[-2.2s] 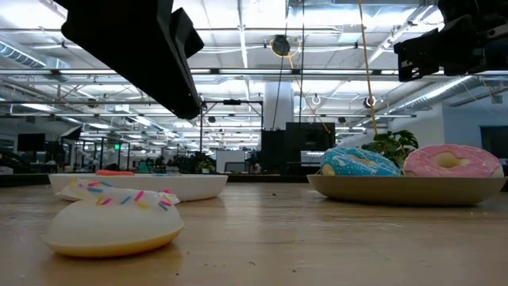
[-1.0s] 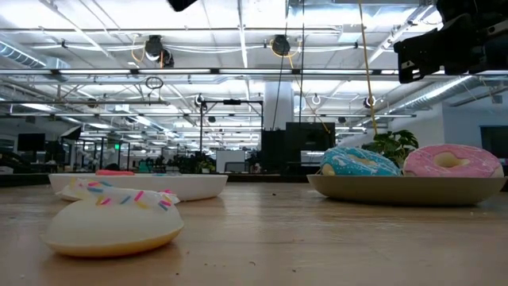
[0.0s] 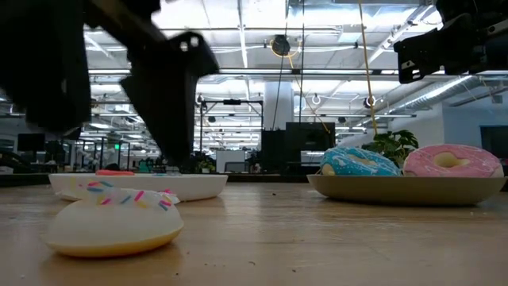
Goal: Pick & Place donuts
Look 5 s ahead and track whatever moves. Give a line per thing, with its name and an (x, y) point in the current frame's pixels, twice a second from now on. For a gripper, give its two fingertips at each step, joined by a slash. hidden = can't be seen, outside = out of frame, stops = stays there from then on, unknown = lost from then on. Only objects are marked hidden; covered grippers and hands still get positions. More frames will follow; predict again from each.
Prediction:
white donut with sprinkles: (112, 220) (111, 220) (111, 221) (122, 149) hidden hidden (154, 10) (140, 94) (129, 161) (129, 172) (129, 180)
robot's left gripper: (191, 155)/(75, 118) (175, 221)/(28, 246) (158, 238)/(53, 262) (135, 177)/(103, 169) outside outside outside (154, 131)/(150, 128) (142, 181)/(140, 182) (141, 182)/(131, 181) (163, 158)/(144, 151)

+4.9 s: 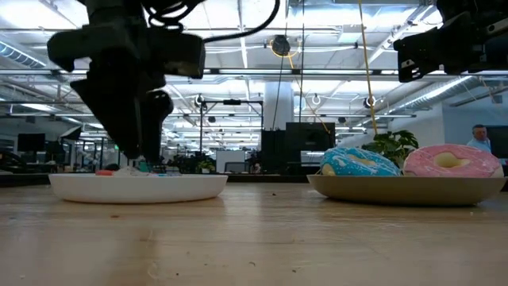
robot's left gripper: (159, 167)/(139, 162) (131, 50)/(115, 37) outside (142, 6)/(142, 6) (130, 50)/(130, 50) (117, 54)/(117, 54) (116, 73)/(116, 73) (117, 73)/(117, 73) stops
robot's right gripper: (400, 34)/(400, 34) (400, 30)/(400, 30) (400, 27)/(400, 27) (399, 26)/(399, 26) (411, 18)/(411, 18) (423, 15)/(423, 15) (421, 39)/(421, 39) stops

